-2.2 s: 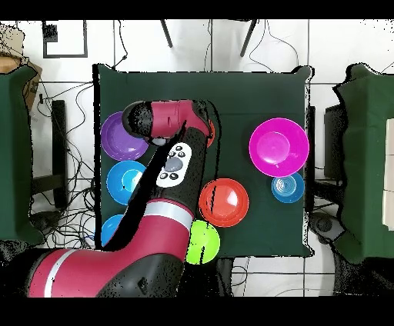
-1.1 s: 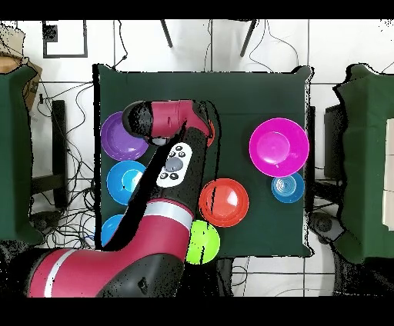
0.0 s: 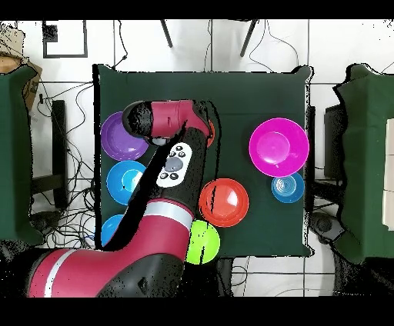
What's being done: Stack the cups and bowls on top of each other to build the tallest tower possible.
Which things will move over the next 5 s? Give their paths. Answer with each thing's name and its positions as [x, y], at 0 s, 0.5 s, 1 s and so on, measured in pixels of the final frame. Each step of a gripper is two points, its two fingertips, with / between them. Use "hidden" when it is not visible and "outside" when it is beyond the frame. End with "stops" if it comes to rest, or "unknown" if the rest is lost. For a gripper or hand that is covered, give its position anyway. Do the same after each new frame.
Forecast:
gripper: [187, 128]/[187, 128] [183, 128]/[191, 129] [182, 128]/[193, 129] [182, 128]/[193, 130] [182, 128]/[193, 130] [181, 127]/[192, 129] [180, 125]/[191, 127] [179, 122]/[190, 124] [179, 122]/[191, 124] [180, 122]/[192, 124] [182, 123]/[194, 126]

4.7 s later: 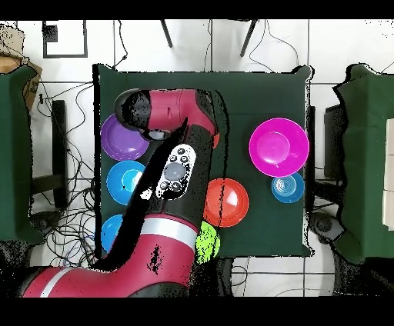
gripper: [181, 122]/[193, 124] [183, 124]/[195, 127] [185, 126]/[197, 128] [186, 129]/[197, 132] [186, 132]/[198, 135] [186, 133]/[198, 136] [187, 135]/[198, 137] [187, 134]/[198, 137] [186, 136]/[197, 139] [183, 138]/[194, 140] [181, 138]/[192, 141]

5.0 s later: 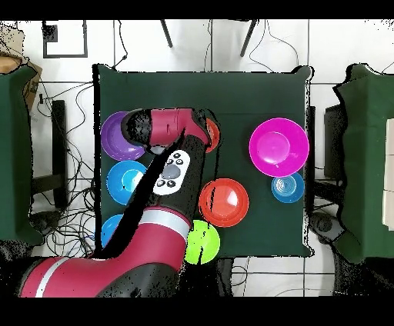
orange-red bowl: [193, 135] [193, 135] [193, 135] [193, 136] [191, 145] [186, 157] stops
gripper: [181, 138]/[192, 141] [181, 138]/[192, 141] [181, 138]/[192, 141] [181, 139]/[192, 141] [182, 142]/[193, 144] [183, 145]/[193, 147] [183, 145]/[193, 146] [183, 145]/[193, 146] [183, 145]/[193, 146] stops

